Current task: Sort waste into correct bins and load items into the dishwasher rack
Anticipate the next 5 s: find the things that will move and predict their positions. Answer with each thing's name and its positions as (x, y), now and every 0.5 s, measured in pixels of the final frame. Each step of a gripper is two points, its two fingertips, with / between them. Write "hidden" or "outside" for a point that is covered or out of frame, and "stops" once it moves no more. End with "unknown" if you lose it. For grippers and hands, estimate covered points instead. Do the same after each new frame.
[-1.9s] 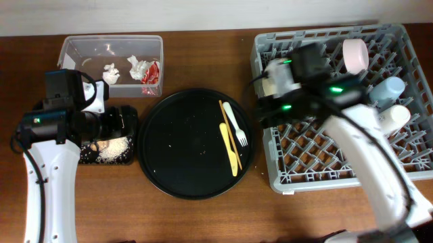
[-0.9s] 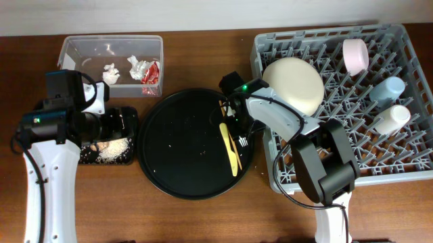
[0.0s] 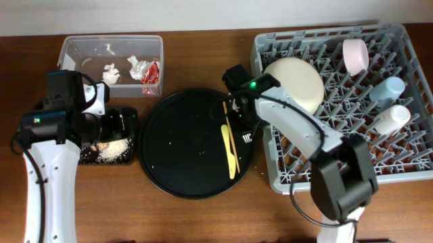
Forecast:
white plastic fork: (239, 120) (324, 102) (333, 114) (331, 117) (329, 120) (329, 120) (329, 120) (329, 120) (329, 120) (329, 120) (325, 123)
wooden chopstick: (231, 137) (231, 137) (231, 137) (231, 137) (231, 137) (230, 137) (232, 135) (243, 132) (312, 113) (348, 108) (343, 123)
robot's right gripper: (242, 131)/(247, 130) (337, 114)/(344, 113) (331, 131)/(346, 127) (227, 135)/(254, 120) (235, 142)/(246, 138) (231, 147)/(243, 143) (233, 146)/(237, 145) (237, 141)/(237, 140) (347, 109)/(347, 109) (353, 121)/(353, 121) (351, 100)/(362, 99)

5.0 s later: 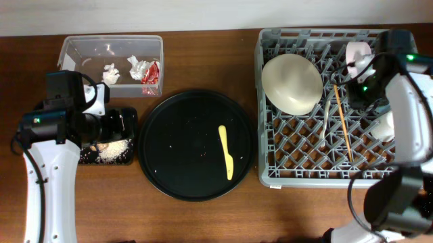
yellow plastic knife: (226, 153) (226, 153) (226, 153) (226, 153) (227, 151) (229, 150) (231, 152) (231, 153) (231, 153) (234, 154) (236, 154)
robot's right gripper: (349, 105)/(362, 104) (332, 96)/(340, 95) (331, 91)/(359, 89) (223, 141)/(247, 130) (212, 138)/(233, 130) (219, 134)/(227, 132) (223, 136)/(228, 134) (220, 125)/(237, 119) (218, 133)/(235, 127) (224, 136)/(233, 134) (225, 135)/(230, 134)

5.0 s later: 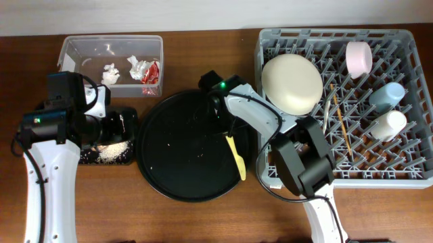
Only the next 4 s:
yellow plastic knife: (236, 154) (275, 134) (272, 140) stops
robot's left gripper: (101, 137)/(137, 128) (101, 137)/(137, 129) (101, 138)/(137, 129) (120, 137)/(155, 134) (104, 173)/(145, 175) (104, 175)/(145, 176) (104, 175)/(146, 176) (104, 175)/(146, 176) (108, 158)/(146, 157)
robot's right gripper: (225, 134)/(230, 133) (267, 107)/(273, 106) (262, 114)/(276, 113) (300, 111)/(332, 114) (323, 145)/(363, 146) (324, 145)/(366, 143) (305, 143)/(342, 138) (297, 151)/(332, 145) (297, 151)/(332, 145)

